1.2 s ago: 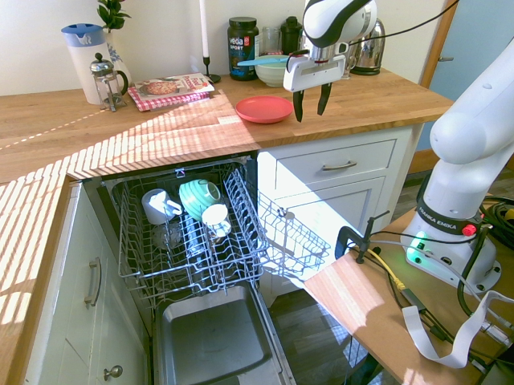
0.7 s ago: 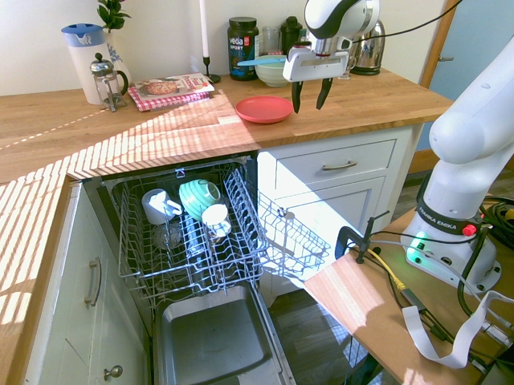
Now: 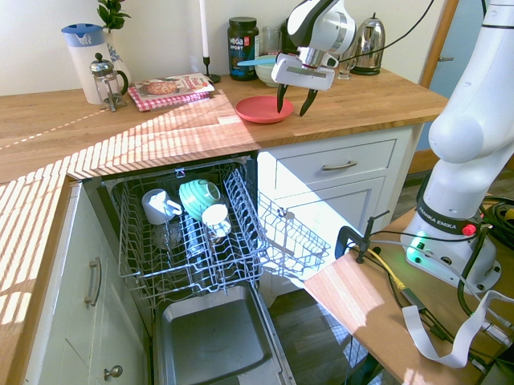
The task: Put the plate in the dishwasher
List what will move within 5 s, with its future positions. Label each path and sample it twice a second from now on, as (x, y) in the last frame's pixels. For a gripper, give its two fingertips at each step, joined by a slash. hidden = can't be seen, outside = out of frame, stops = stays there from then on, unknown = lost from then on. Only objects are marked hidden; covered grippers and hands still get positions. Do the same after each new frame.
red plate: (264, 109) (263, 109) (263, 110) (259, 110) (254, 111) (240, 89) (210, 61) (157, 57) (157, 153) (167, 194) (174, 219)
robot gripper: (279, 112)/(301, 115) (273, 109)/(296, 112) (267, 106)/(290, 108) (270, 108)/(285, 108) (274, 111)/(282, 109) (262, 84)/(267, 82) (232, 48)/(236, 46) (171, 30)/(174, 27) (150, 121)/(153, 119) (154, 176)/(156, 173) (153, 209)/(155, 206)

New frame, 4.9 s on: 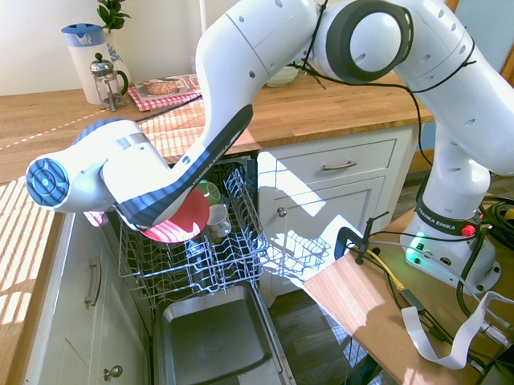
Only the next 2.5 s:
red plate: (172, 213) (179, 236) (175, 235) (171, 233) (165, 232) (171, 249)
robot gripper: (152, 201)/(154, 197) (157, 234)/(159, 230) (150, 232)/(152, 228) (144, 225)/(146, 220) (137, 215)/(141, 203) (129, 192)/(134, 177)

